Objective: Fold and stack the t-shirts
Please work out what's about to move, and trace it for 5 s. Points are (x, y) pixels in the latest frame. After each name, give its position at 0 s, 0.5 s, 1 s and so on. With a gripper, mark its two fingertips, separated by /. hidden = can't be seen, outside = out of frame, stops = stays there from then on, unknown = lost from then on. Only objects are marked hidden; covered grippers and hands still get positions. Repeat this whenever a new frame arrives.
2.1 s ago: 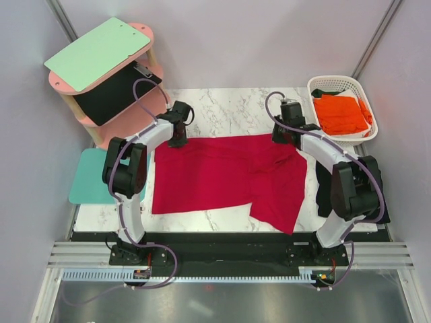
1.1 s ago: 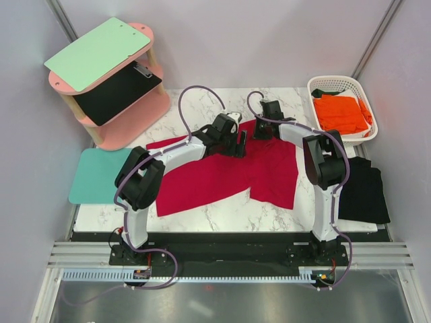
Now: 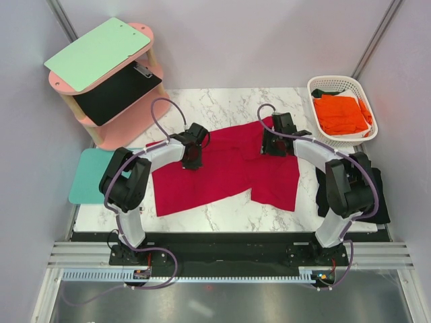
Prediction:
red t-shirt: (228, 167) (228, 166) (228, 166) (228, 166) (228, 167) (228, 167) (228, 168) (233, 162) (239, 157) stops
robot's left gripper: (195, 169)/(195, 169) (193, 168)/(193, 168) (193, 168)/(193, 168) (192, 167)/(192, 167) (191, 166)/(191, 166) (191, 166)/(191, 166) (188, 164)/(189, 164) (186, 164)/(186, 164) (182, 170)/(182, 170) (179, 171)/(179, 171) (167, 178)/(186, 177)
robot's right gripper: (261, 152)/(271, 154) (266, 153)/(276, 156) (267, 149)/(276, 152) (270, 153)/(270, 153) (274, 158)/(275, 158) (264, 145)/(283, 150) (254, 134)/(254, 134) (261, 127)/(261, 127) (275, 127)/(275, 127) (266, 132)/(286, 135) (275, 172)/(296, 179)

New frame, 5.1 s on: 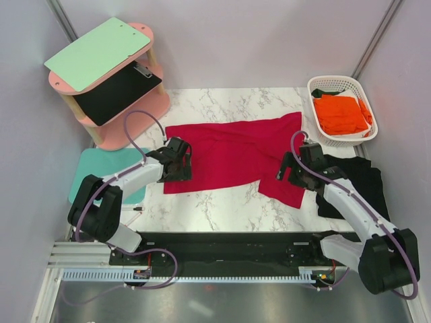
red t-shirt: (240, 156) (240, 156) (240, 156) (239, 154) (239, 153) (239, 151) (239, 148) (239, 144) stops
robot's left gripper: (167, 180)/(186, 178) (168, 182)/(187, 180) (166, 181)/(186, 178) (157, 186)/(176, 181) (172, 182)/(172, 182) (173, 174)/(173, 174) (174, 159)/(174, 159) (170, 154)/(170, 154) (171, 146)/(171, 146) (170, 146)/(170, 146) (163, 148)/(174, 139)
robot's right gripper: (277, 176)/(297, 183) (286, 200)/(306, 211) (284, 201)/(284, 201) (284, 196)/(284, 196) (285, 189)/(285, 189) (289, 173)/(289, 173) (292, 151)/(292, 151) (286, 126)/(286, 126) (285, 121)/(285, 121) (283, 120)/(283, 120) (276, 115)/(288, 122)

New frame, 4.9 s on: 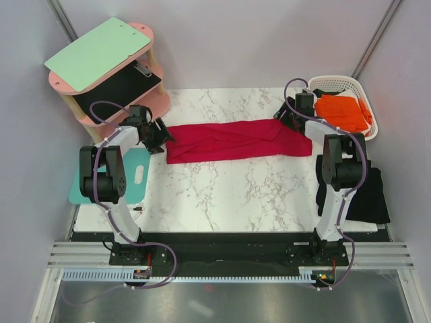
red t-shirt: (238, 141) (238, 141) (238, 141) (238, 141) (238, 140) (234, 141) (229, 144) (226, 149) (224, 153) stops
robot's left gripper: (164, 150)/(175, 141) (168, 152)/(179, 144) (179, 145)/(179, 145) (183, 128)/(183, 128) (181, 133)/(181, 133) (178, 145)/(178, 145) (198, 174)/(198, 174) (194, 195)/(194, 195) (184, 178)/(184, 178) (179, 159)/(179, 159) (179, 158)/(179, 158)
robot's right gripper: (276, 116)/(286, 123) (276, 110)/(288, 117) (280, 127)/(282, 128) (285, 137)/(285, 137) (284, 141)/(284, 141) (282, 129)/(282, 129) (260, 113)/(260, 113) (240, 114)/(240, 114) (231, 122)/(231, 122) (206, 170)/(206, 170) (204, 187)/(204, 187)

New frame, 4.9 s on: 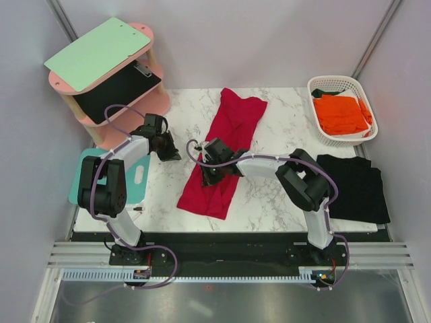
red t-shirt: (224, 154) (227, 159) (232, 162) stops
robot's left gripper: (180, 158)/(180, 158) (179, 158)/(179, 158) (182, 163)/(182, 163) (217, 180)/(231, 181) (242, 198)/(253, 202) (241, 220)/(251, 225) (239, 220)/(240, 220) (233, 218)/(233, 218) (226, 223)/(226, 223) (214, 224)/(233, 231) (205, 175)/(226, 179)
robot's right gripper: (203, 186)/(203, 186) (214, 195)/(214, 195) (227, 189)/(228, 189) (249, 142)/(258, 143) (251, 142)/(259, 143) (255, 142)/(263, 144) (254, 143)/(262, 146) (253, 146)/(261, 148) stops

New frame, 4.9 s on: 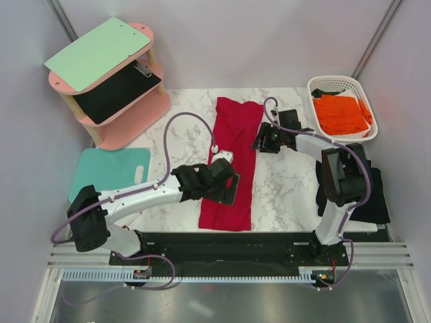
robot's left gripper: (210, 192)/(232, 198) (225, 160)/(239, 163) (234, 166)/(244, 168) (235, 167)/(235, 167) (230, 168)/(230, 168) (219, 163)/(236, 167) (194, 146)/(213, 146) (194, 155)/(213, 154) (194, 156)/(212, 155) (198, 156)/(215, 155) (197, 166)/(214, 165)
robot's right gripper: (251, 148)/(260, 150) (251, 148)/(260, 150) (251, 148)/(259, 151) (251, 150)/(259, 153) (251, 150)/(259, 153) (250, 150)/(259, 153) (249, 116)/(249, 116) (252, 118)/(252, 118) (255, 114)/(255, 114) (254, 109)/(254, 109) (226, 120)/(226, 120)

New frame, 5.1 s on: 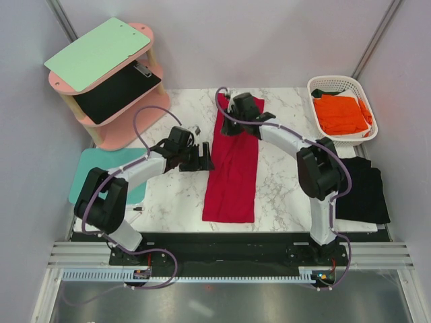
robot's left gripper: (197, 169)/(214, 168) (208, 173)/(208, 173) (214, 173)/(214, 173) (215, 174)/(215, 174) (214, 172)/(214, 172) (208, 180)/(208, 180) (195, 184)/(211, 182) (190, 198)/(205, 196) (198, 210)/(210, 209) (207, 218)/(207, 218) (215, 191)/(215, 191)
robot's right gripper: (223, 132)/(223, 132) (225, 161)/(225, 161) (225, 163)/(225, 163) (223, 162)/(223, 162) (227, 171)/(227, 171) (229, 172)/(229, 172) (228, 169)/(245, 166) (242, 203)/(256, 203) (242, 220)/(250, 222) (248, 225)/(248, 225) (249, 192)/(249, 192)

